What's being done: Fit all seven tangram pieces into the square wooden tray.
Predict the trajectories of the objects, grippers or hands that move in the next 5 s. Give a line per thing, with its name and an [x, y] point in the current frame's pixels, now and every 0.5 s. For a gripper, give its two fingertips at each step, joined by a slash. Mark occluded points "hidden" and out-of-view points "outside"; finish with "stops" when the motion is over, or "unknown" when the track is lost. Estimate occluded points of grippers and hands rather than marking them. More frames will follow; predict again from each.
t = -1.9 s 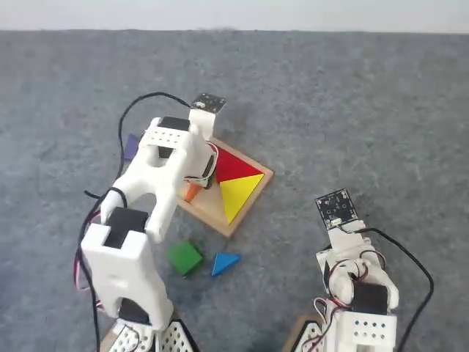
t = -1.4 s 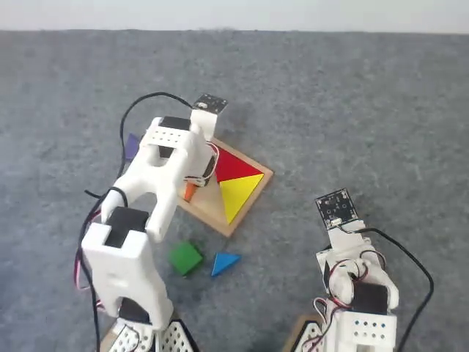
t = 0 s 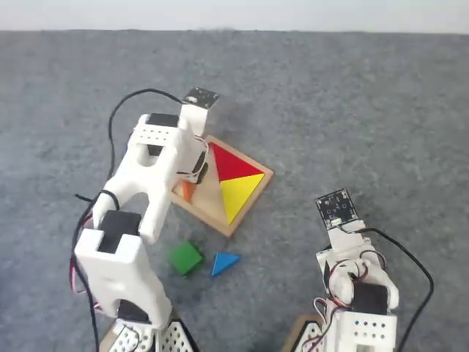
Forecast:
orange parallelogram: [189, 181] [194, 178] [194, 178] hidden hidden [197, 172] hidden hidden hidden [208, 158] [208, 158]
left gripper: [181, 174]/[201, 179] [182, 161]/[196, 164] [180, 181]/[193, 186] [183, 186]/[198, 193] [187, 185]/[202, 191] [192, 169]/[205, 174] [190, 184]/[203, 189] [193, 178]/[206, 183] [191, 174]/[204, 178] [190, 159]/[203, 164] [191, 127]/[204, 131]

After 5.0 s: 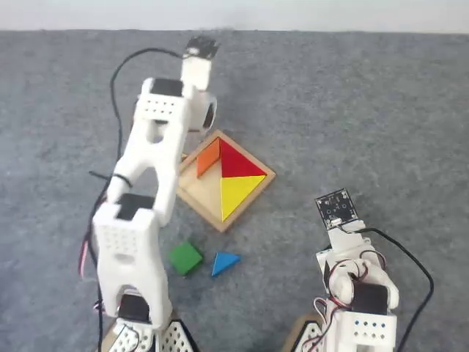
square wooden tray: [220, 180] [220, 181] [220, 184] [220, 185] [220, 189] [220, 194] [220, 198] [220, 203] stops
large red triangle: [236, 164] [235, 164] [232, 166] [232, 166] [229, 169] [227, 172] [226, 176] [225, 180] stops
large yellow triangle: [237, 191] [237, 192] [238, 193] [238, 193] [240, 196] [242, 198] [242, 201] [243, 204] stops
orange parallelogram: [208, 158] [207, 159] [204, 164] [203, 165] [201, 172] [199, 179] [198, 186] [198, 193] [197, 197] stops
left gripper: [191, 127]/[204, 131] [210, 127]/[223, 132] [191, 133]/[203, 137] [187, 130]/[200, 134] [189, 137]/[201, 141] [185, 152]/[197, 156] [172, 179]/[186, 185] [160, 207]/[174, 213] [159, 223]/[173, 230] [169, 199]/[185, 204] [171, 177]/[189, 183]

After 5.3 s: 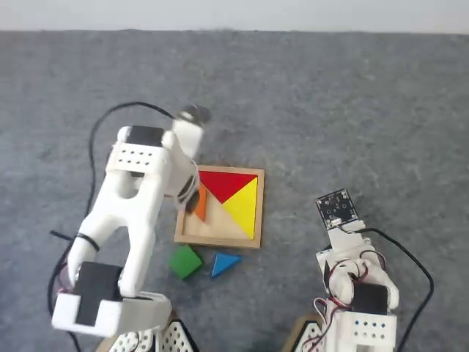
small tan triangle: hidden [173, 156] [173, 156] [173, 156] [173, 156] [173, 156] [173, 156] [174, 158] [181, 165] [194, 176] [207, 188]
green square: [185, 262] [185, 262] [184, 261] [184, 261] [177, 252] stops
left gripper: [172, 199]/[190, 210] [169, 243]/[185, 266] [175, 246]/[195, 267] [175, 246]/[195, 268] [163, 227]/[183, 244] [117, 178]/[143, 185] [151, 155]/[179, 155] [162, 161]/[188, 162] [171, 165]/[192, 168] [184, 174]/[202, 181] [196, 183]/[212, 193]

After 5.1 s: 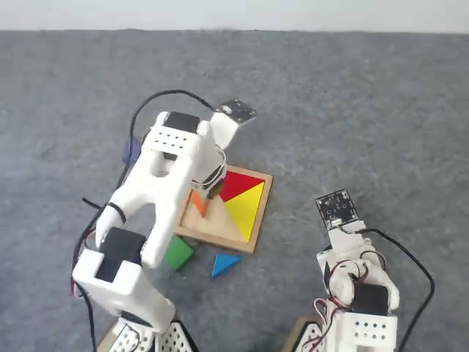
small tan triangle: [210, 190] [216, 205] [218, 213] [218, 218] [218, 218] [218, 218] [218, 218] [218, 218] [218, 218] [216, 214] hidden
left gripper: [199, 185]/[214, 196] [210, 193]/[210, 210] [214, 189]/[208, 206] [210, 177]/[210, 193] [201, 174]/[214, 187] [201, 197]/[214, 205] [190, 213]/[202, 221] [190, 213]/[202, 221] [190, 213]/[202, 221] [190, 199]/[202, 207] [209, 214]/[220, 222]

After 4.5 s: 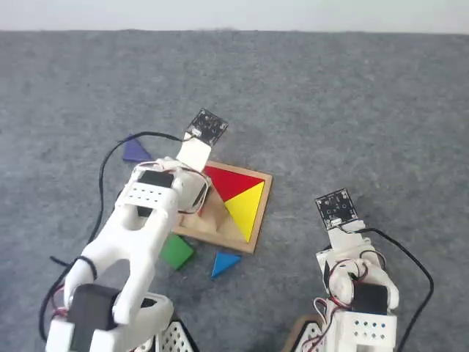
square wooden tray: [224, 204] [224, 204] [224, 204] [224, 204] [224, 204] [222, 203] [217, 196] stops
large red triangle: [230, 183] [230, 183] [230, 183] [230, 183] [230, 183] [229, 182] [226, 175] stops
large yellow triangle: [245, 208] [245, 208] [245, 208] [245, 208] [245, 208] [244, 208] [237, 202] stops
orange parallelogram: [201, 191] [201, 191] [201, 191] hidden [201, 191] [199, 188] hidden [193, 176] stops
small tan triangle: [216, 214] hidden hidden [215, 210] [215, 210] hidden hidden [206, 186] stops
left gripper: [190, 199]/[202, 207] [209, 214]/[220, 222] [207, 222]/[218, 231] [201, 210]/[213, 218] [206, 215]/[217, 224] [204, 212]/[215, 221] [194, 201]/[205, 209] [182, 204]/[195, 212] [167, 234]/[188, 250] [165, 238]/[187, 258] [165, 233]/[188, 256]

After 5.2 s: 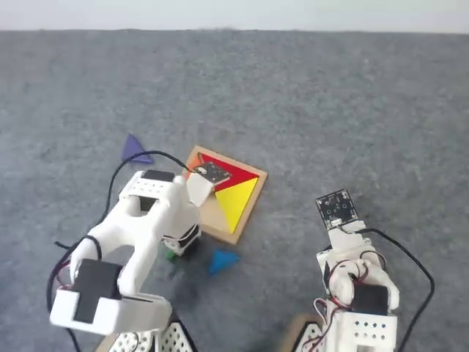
green square: [174, 246] hidden hidden hidden [204, 206] [204, 206] hidden hidden hidden hidden hidden
left gripper: [166, 232]/[188, 255] [182, 214]/[204, 235] [205, 202]/[226, 222] [198, 199]/[219, 221] [189, 189]/[209, 208] [179, 187]/[196, 199] [184, 195]/[199, 205] [192, 204]/[206, 214] [201, 214]/[213, 224] [206, 207]/[218, 216] [202, 212]/[215, 221]

